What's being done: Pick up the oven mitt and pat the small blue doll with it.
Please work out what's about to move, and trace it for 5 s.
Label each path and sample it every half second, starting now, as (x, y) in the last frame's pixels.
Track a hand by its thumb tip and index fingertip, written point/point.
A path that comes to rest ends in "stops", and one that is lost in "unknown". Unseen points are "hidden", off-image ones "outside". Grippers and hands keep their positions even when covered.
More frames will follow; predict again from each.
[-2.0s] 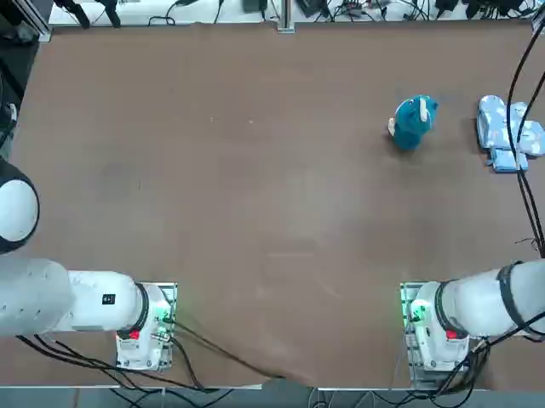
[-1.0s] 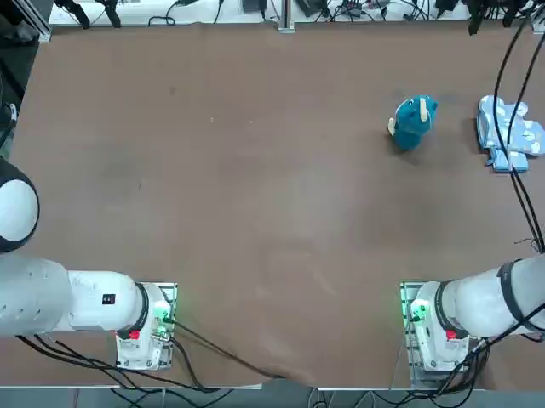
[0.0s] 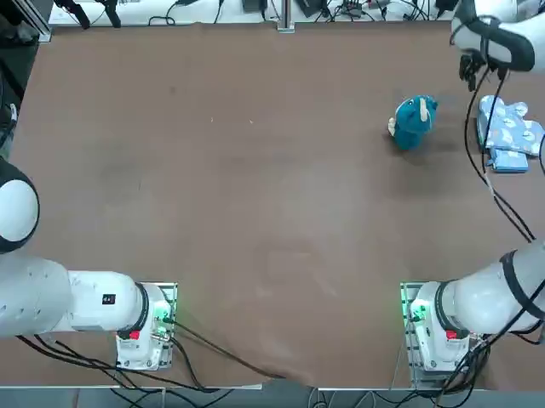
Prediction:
light blue patterned oven mitt: (510, 131) (510, 131) (510, 131) (510, 131) (510, 131) (510, 131) (510, 131) (512, 133) (510, 126) (503, 111) (496, 97)
right robot hand: (502, 79)/(472, 90) (504, 99)/(478, 111) (504, 112)/(480, 120) (504, 124)/(480, 127) (505, 128)/(481, 130) (505, 129)/(481, 130) (504, 131)/(484, 132) (506, 129)/(490, 129) (513, 117)/(496, 116) (510, 92)/(497, 91) (507, 66)/(498, 65)

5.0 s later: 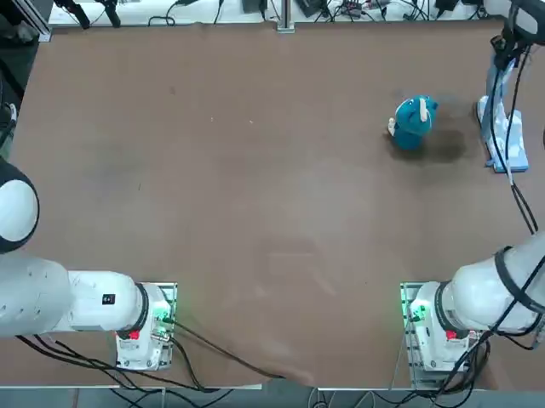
light blue patterned oven mitt: (496, 97) (475, 97) (455, 97) (448, 83) (464, 71) (462, 88) (463, 87) (463, 86) (463, 85) (451, 94) (441, 90)
right robot hand: (507, 66)/(498, 65) (486, 68)/(477, 66) (464, 69)/(457, 66) (455, 58)/(447, 58) (473, 41)/(466, 42) (470, 54)/(462, 55) (470, 54)/(462, 54) (471, 53)/(462, 53) (471, 52)/(462, 52) (457, 62)/(449, 61) (446, 60)/(439, 60)

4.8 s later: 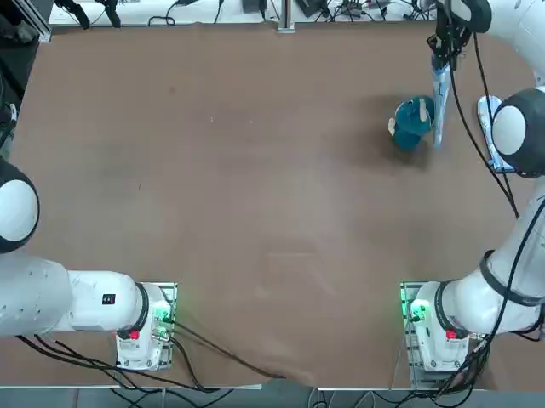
light blue patterned oven mitt: (440, 97) (443, 84) (463, 78) (499, 85) (526, 100) (537, 114) (529, 122) (521, 130) (512, 133) (506, 132) (508, 132)
right robot hand: (445, 65)/(437, 65) (448, 55)/(440, 56) (468, 49)/(461, 51) (502, 54)/(494, 54) (523, 69)/(515, 67) (530, 84)/(520, 82) (519, 98)/(507, 95) (508, 111)/(494, 109) (497, 118)/(481, 117) (489, 106)/(471, 111) (488, 63)/(472, 76)

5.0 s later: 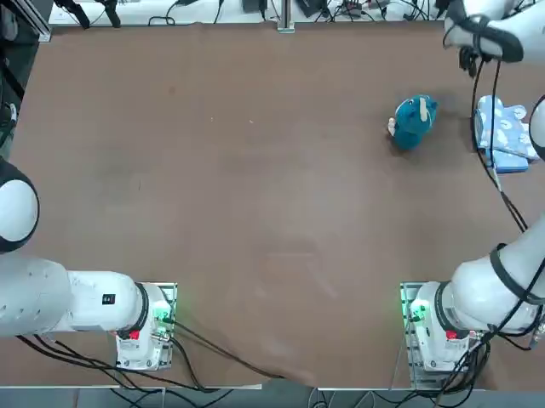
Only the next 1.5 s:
right robot hand: (488, 63)/(472, 76) (497, 25)/(468, 38) (496, 12)/(467, 19) (494, 21)/(464, 28)

